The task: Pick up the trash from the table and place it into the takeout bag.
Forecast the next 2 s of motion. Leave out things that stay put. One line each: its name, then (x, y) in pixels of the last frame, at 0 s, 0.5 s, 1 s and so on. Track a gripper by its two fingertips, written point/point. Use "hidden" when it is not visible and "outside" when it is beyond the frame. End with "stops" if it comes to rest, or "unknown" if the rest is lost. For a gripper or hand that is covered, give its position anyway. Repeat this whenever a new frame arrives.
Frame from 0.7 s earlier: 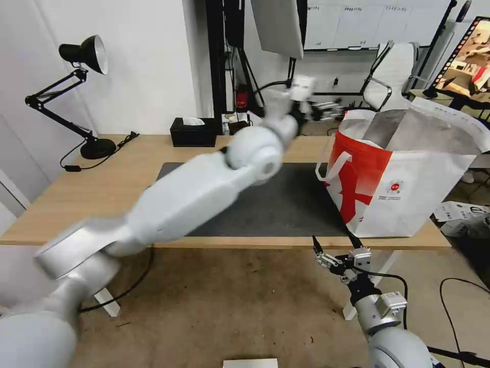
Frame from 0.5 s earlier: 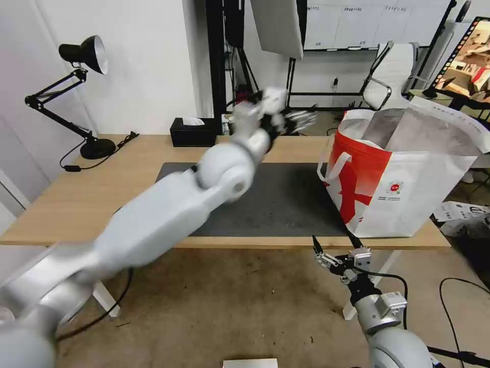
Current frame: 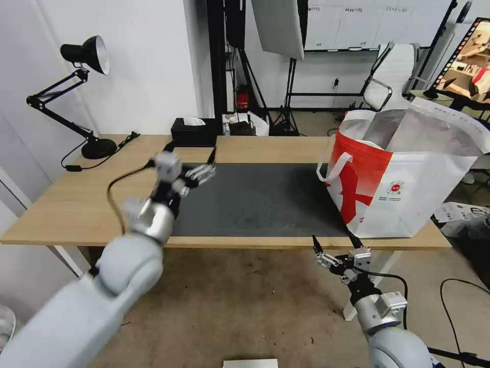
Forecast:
robot's left gripper: (175, 140)/(215, 150) (133, 207)/(176, 208) (138, 238)/(179, 236) (137, 246)/(178, 244) (136, 246)/(177, 245)

